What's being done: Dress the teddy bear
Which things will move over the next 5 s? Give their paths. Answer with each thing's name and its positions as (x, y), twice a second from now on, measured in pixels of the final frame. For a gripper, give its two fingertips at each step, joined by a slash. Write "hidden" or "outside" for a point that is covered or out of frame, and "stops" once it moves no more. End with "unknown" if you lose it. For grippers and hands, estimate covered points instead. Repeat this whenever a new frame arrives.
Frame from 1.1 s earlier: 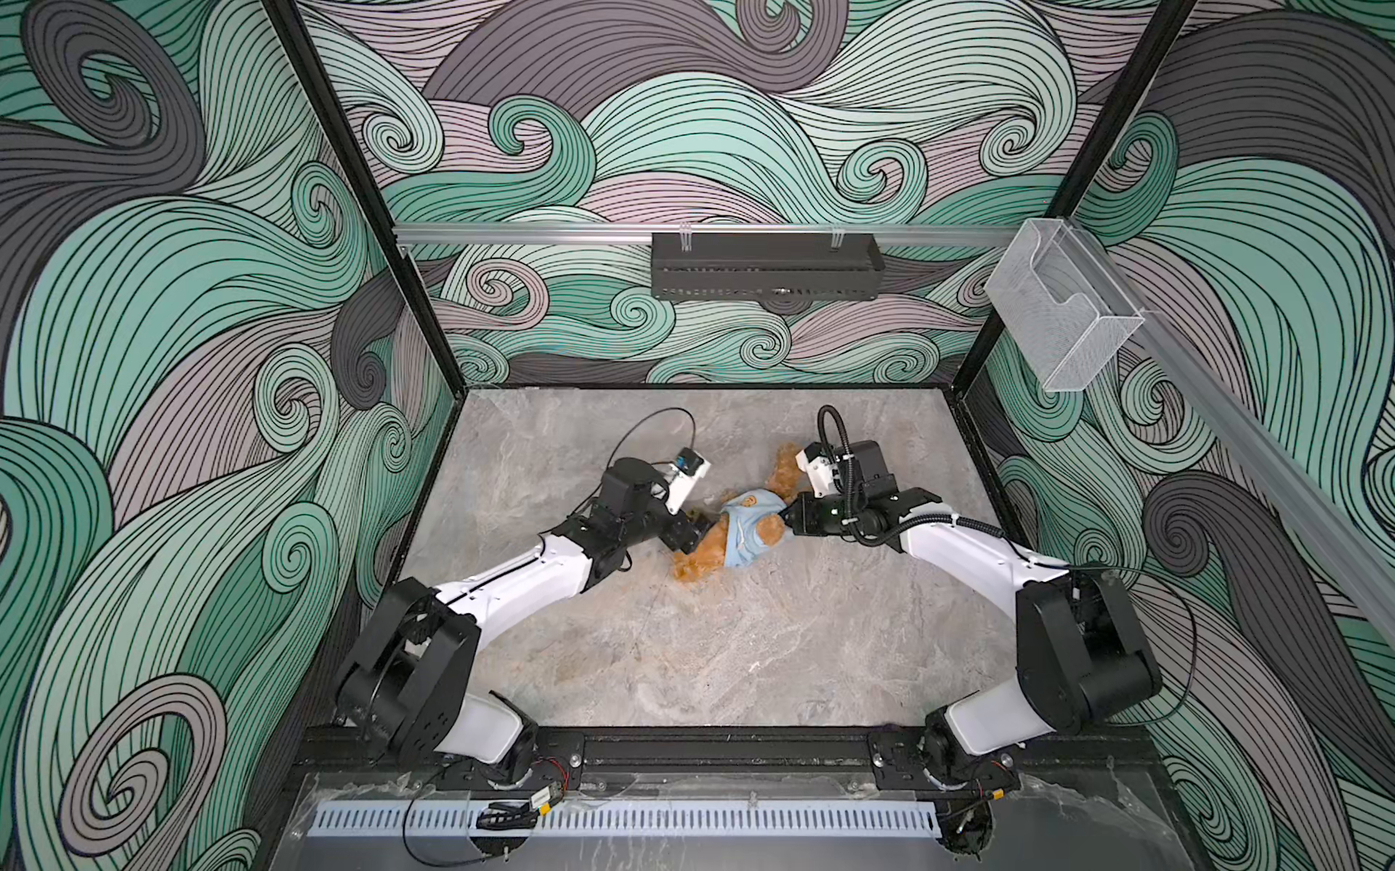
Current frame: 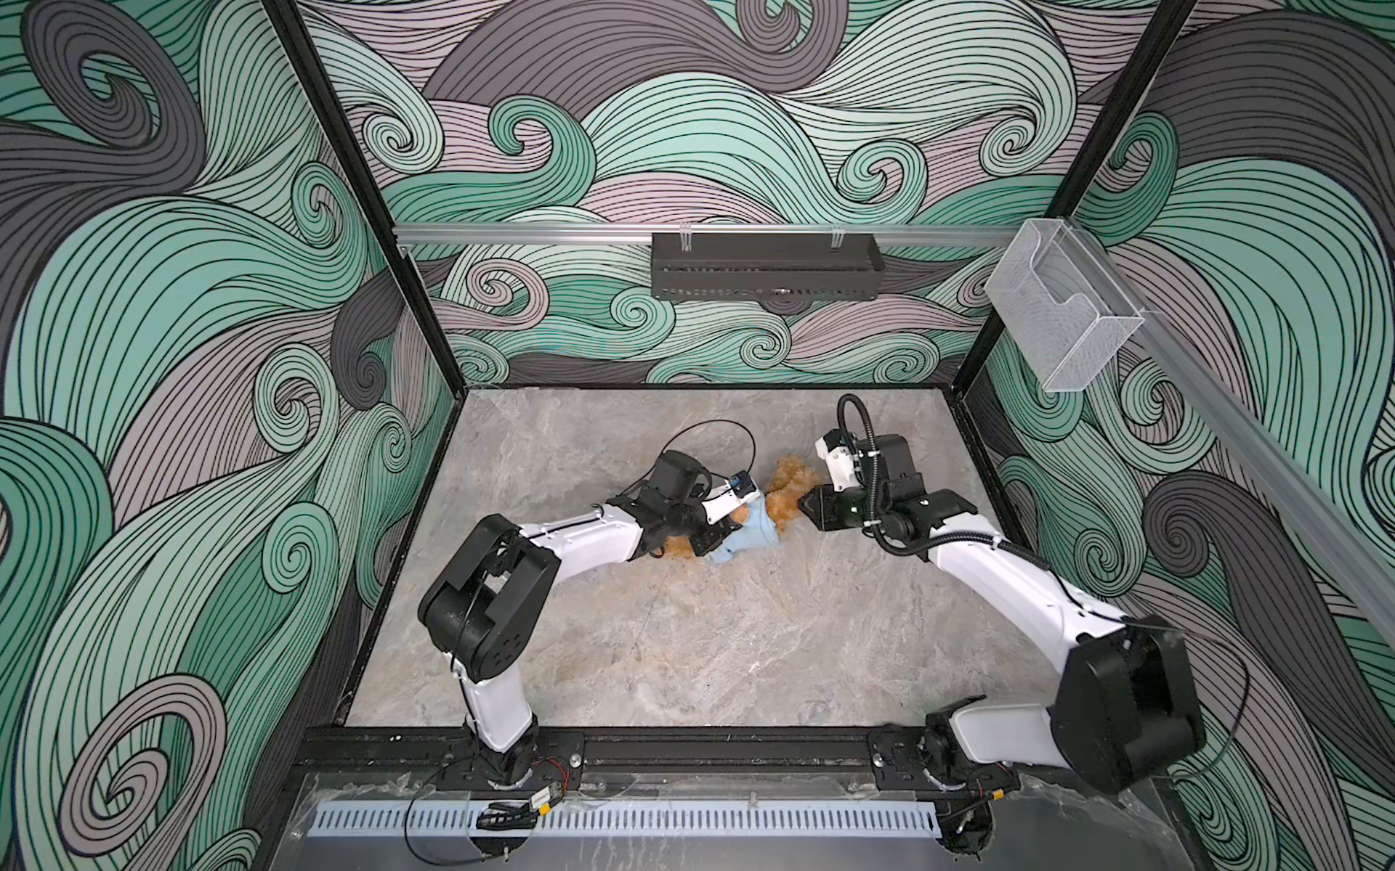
light blue shirt: (741, 529) (741, 531) (739, 547) (742, 541) (747, 529) (735, 532) (733, 532) (729, 517) (716, 505) stops
robot's left gripper: (738, 521)/(740, 526) (743, 519)/(744, 523) (737, 535)/(738, 538) (728, 524)/(729, 529) (734, 518)/(739, 571) (652, 510)/(699, 528) (661, 539)/(698, 522) (673, 504)/(706, 486) (636, 471)/(675, 452) (532, 478)/(587, 470) (502, 508)/(555, 502)
robot's right gripper: (798, 504)/(808, 503) (761, 539)/(785, 523) (801, 503)/(809, 499) (800, 504)/(823, 495) (805, 488)/(822, 488) (769, 574)/(774, 573) (780, 512)/(798, 510) (779, 555)/(790, 554) (748, 541)/(765, 533) (841, 488)/(888, 486) (860, 509)/(908, 505)

